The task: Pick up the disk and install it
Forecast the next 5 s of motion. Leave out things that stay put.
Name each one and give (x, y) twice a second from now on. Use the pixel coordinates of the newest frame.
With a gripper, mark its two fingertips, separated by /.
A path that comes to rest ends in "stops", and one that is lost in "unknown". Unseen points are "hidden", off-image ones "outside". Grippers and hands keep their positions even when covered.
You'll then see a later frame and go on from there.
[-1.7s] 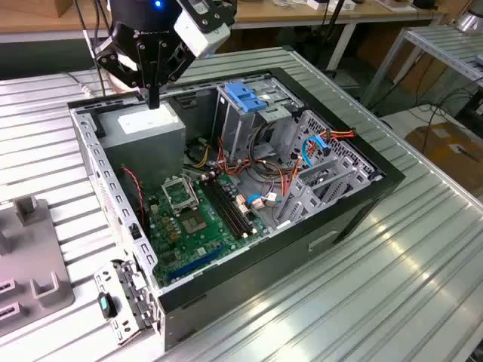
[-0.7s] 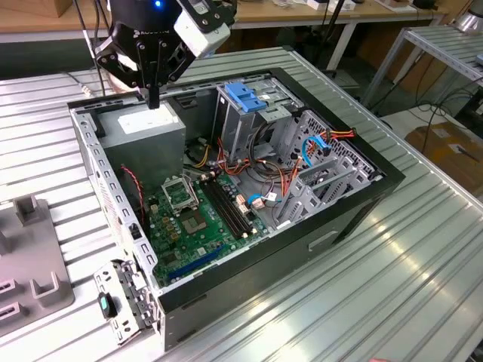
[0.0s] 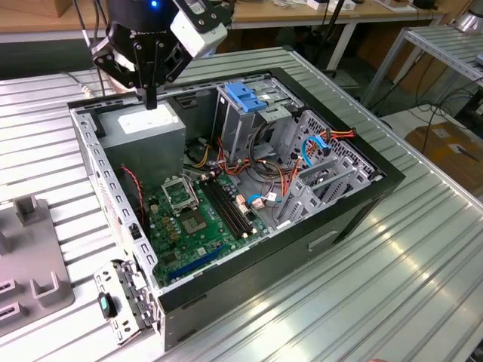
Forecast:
gripper: (151, 109)/(151, 109) (146, 110)/(146, 110) (136, 112)/(136, 112) (123, 115)/(123, 115) (109, 118)/(108, 118) (92, 122)/(91, 122) (77, 125)/(77, 125) (61, 129)/(60, 129) (43, 133)/(43, 133) (30, 135)/(29, 136) (20, 138)/(19, 138)

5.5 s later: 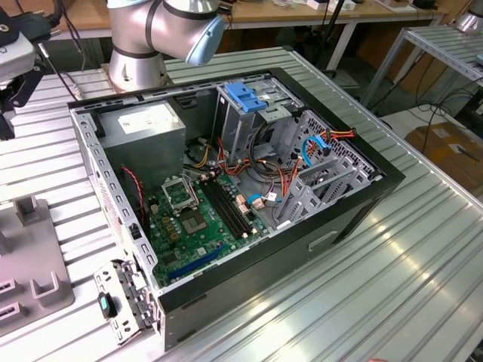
gripper: (7, 140)/(7, 141) outside outside outside outside outside outside stops

